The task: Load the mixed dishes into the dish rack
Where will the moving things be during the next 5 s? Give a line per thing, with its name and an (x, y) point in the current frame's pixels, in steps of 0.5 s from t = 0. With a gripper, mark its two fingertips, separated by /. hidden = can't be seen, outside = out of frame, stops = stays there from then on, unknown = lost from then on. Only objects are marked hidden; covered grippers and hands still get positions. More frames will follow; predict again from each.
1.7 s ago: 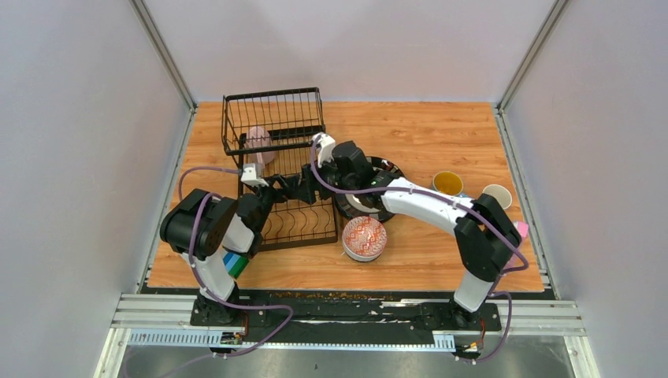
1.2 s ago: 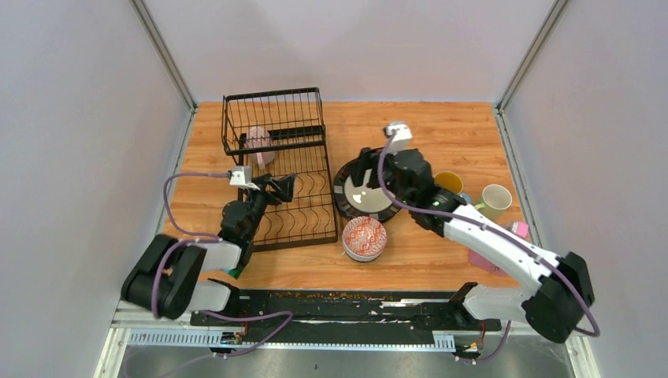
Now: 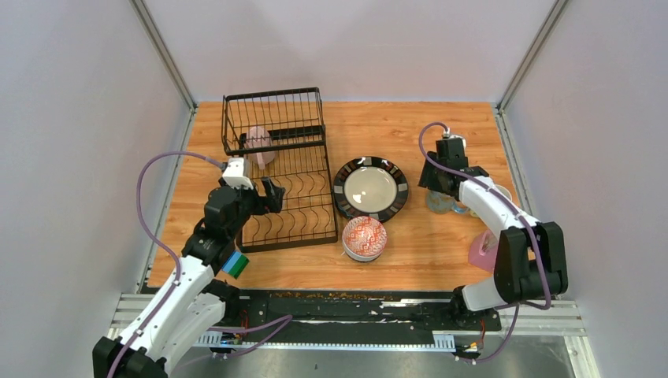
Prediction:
blue patterned mug: (444, 196) (442, 187) (440, 178) (438, 168) (397, 176) (384, 179) (378, 177) (376, 176) (375, 175) (373, 179) (362, 183)
robot's left gripper: (256, 188)/(283, 188) (256, 190)/(283, 190) (256, 190)/(283, 191) (267, 185)/(292, 188) (300, 177)/(314, 190) (329, 178)/(338, 199) (354, 174)/(363, 195) (359, 169)/(366, 190) (363, 168)/(369, 188) (361, 172)/(368, 190) (346, 174)/(359, 191)
robot's right gripper: (423, 182)/(436, 185) (426, 184)/(433, 185) (428, 184)/(432, 185) (431, 157)/(435, 158) (396, 163)/(397, 164) (385, 165)/(384, 166) (378, 166)/(377, 167) (378, 162)/(377, 164) (377, 162)/(376, 163) (371, 167)/(369, 170) (366, 167)/(363, 175)

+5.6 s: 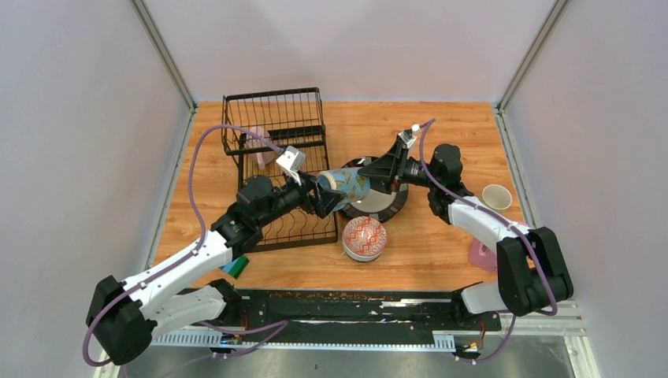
blue patterned mug: (343, 186) (322, 180) (300, 193) (299, 200) (299, 201) (299, 199) (300, 198) (298, 195) (297, 186) (302, 168) (301, 156)
robot's left gripper: (324, 179)/(344, 191) (302, 176)/(327, 183) (288, 180)/(316, 188) (288, 191)/(314, 199) (288, 190)/(315, 200) (286, 187)/(313, 197) (280, 172)/(310, 180) (242, 206)/(273, 204) (234, 225)/(263, 217) (235, 230)/(263, 220) (236, 232)/(264, 222)
robot's right gripper: (358, 171)/(358, 179) (355, 171)/(357, 180) (354, 173)/(355, 181) (340, 179)/(346, 184) (339, 184)/(346, 189) (337, 186)/(344, 191) (333, 194)/(341, 197) (302, 221)/(309, 219) (302, 201)/(310, 200) (303, 186)/(310, 185) (304, 171)/(312, 170)

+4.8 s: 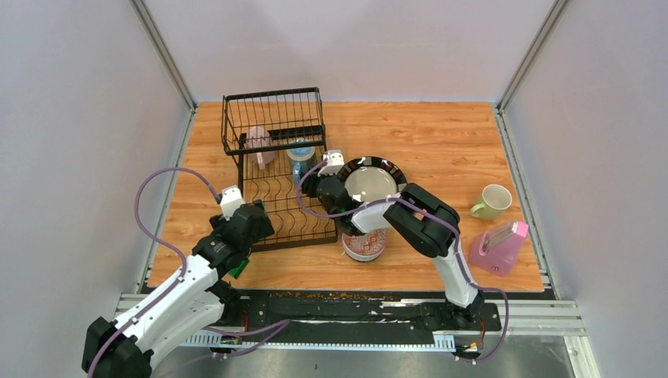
blue patterned mug: (302, 159) (301, 151) (300, 143) stops
robot's left gripper: (236, 232)/(264, 221) (237, 231)/(265, 221) (239, 231)/(267, 223) (250, 228)/(275, 224) (250, 225)/(278, 221) (251, 211)/(279, 207) (270, 202)/(296, 203) (279, 203)/(304, 206) stops
robot's right gripper: (304, 173)/(312, 172) (304, 162)/(312, 162) (301, 154)/(310, 156) (305, 153)/(312, 155) (311, 161)/(321, 162) (325, 169)/(339, 169) (388, 158)/(414, 161) (453, 169)/(478, 184) (477, 177)/(498, 195) (478, 186)/(492, 199) (482, 191)/(485, 194)

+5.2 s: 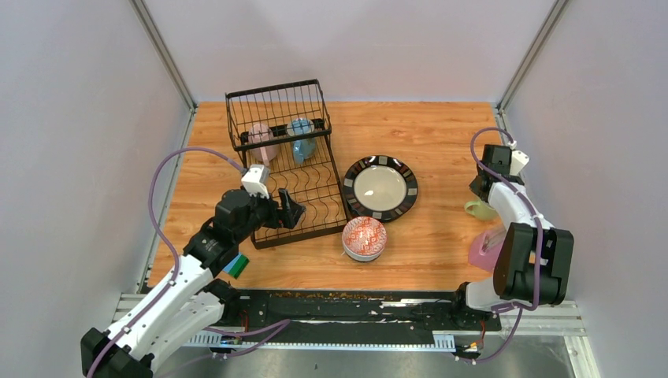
light green mug: (487, 204) (480, 199) (470, 191) (459, 182) (432, 173) (402, 171) (383, 173) (377, 170) (371, 168) (367, 166) (357, 164)
robot's left gripper: (279, 203)/(304, 207) (283, 204)/(307, 208) (285, 204)/(309, 208) (288, 201)/(312, 205) (305, 191)/(324, 194) (345, 188)/(351, 189) (366, 183)/(366, 187) (373, 186)/(373, 189) (374, 186)/(374, 187) (370, 185)/(370, 185) (357, 183)/(359, 184)
robot's right gripper: (480, 190)/(483, 192) (471, 187)/(474, 189) (453, 180)/(455, 181) (451, 171)/(453, 173) (431, 158)/(433, 158) (403, 170)/(403, 169) (390, 169)/(390, 168) (382, 170)/(382, 168) (374, 168)/(374, 167) (372, 169)/(373, 168) (364, 170)/(364, 167)

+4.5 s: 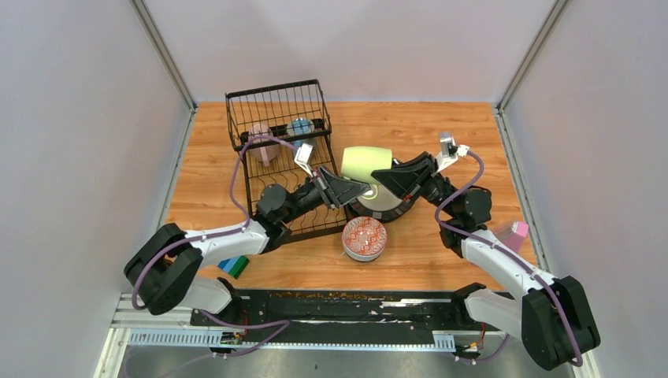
light green mug: (366, 166) (357, 165) (352, 168) (347, 172) (326, 177) (309, 179) (299, 174) (290, 168) (287, 166) stops
robot's left gripper: (369, 185)/(370, 185) (357, 183)/(358, 184) (351, 185)/(353, 186) (344, 188)/(347, 190) (324, 190)/(327, 192) (298, 197)/(301, 198) (282, 197)/(285, 198) (283, 186)/(286, 186) (284, 180)/(287, 179) (273, 184)/(289, 181) (273, 178)/(283, 176)
robot's right gripper: (372, 169)/(372, 168) (364, 170)/(364, 167) (360, 172)/(361, 169) (357, 172)/(359, 167) (354, 171)/(358, 169) (353, 170)/(358, 169) (354, 171)/(360, 170) (356, 171)/(362, 170) stops

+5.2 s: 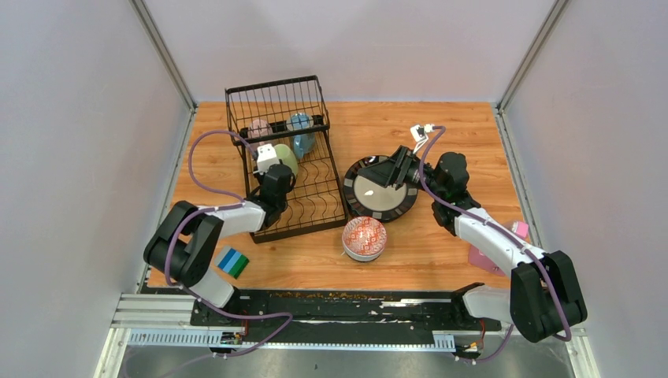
light green mug: (283, 162) (283, 159) (283, 157) (283, 157) (283, 156) (281, 150) (281, 143) (281, 143) (281, 143) (282, 149) (283, 154)
robot's left gripper: (269, 177)/(279, 174) (267, 173)/(285, 167) (262, 182)/(282, 174) (230, 197)/(251, 182) (215, 218)/(234, 199) (225, 212)/(244, 195) (228, 211)/(248, 194) (231, 212)/(251, 196) (227, 212)/(249, 196) (223, 210)/(247, 194) (227, 203)/(252, 192)
robot's right gripper: (359, 169)/(365, 169) (360, 168)/(366, 168) (356, 174)/(362, 174) (304, 189)/(315, 184) (274, 176)/(288, 169) (271, 165)/(285, 160) (276, 157)/(290, 153) (282, 173)/(297, 167) (277, 200)/(290, 191) (285, 235)/(295, 226) (289, 251)/(299, 241)

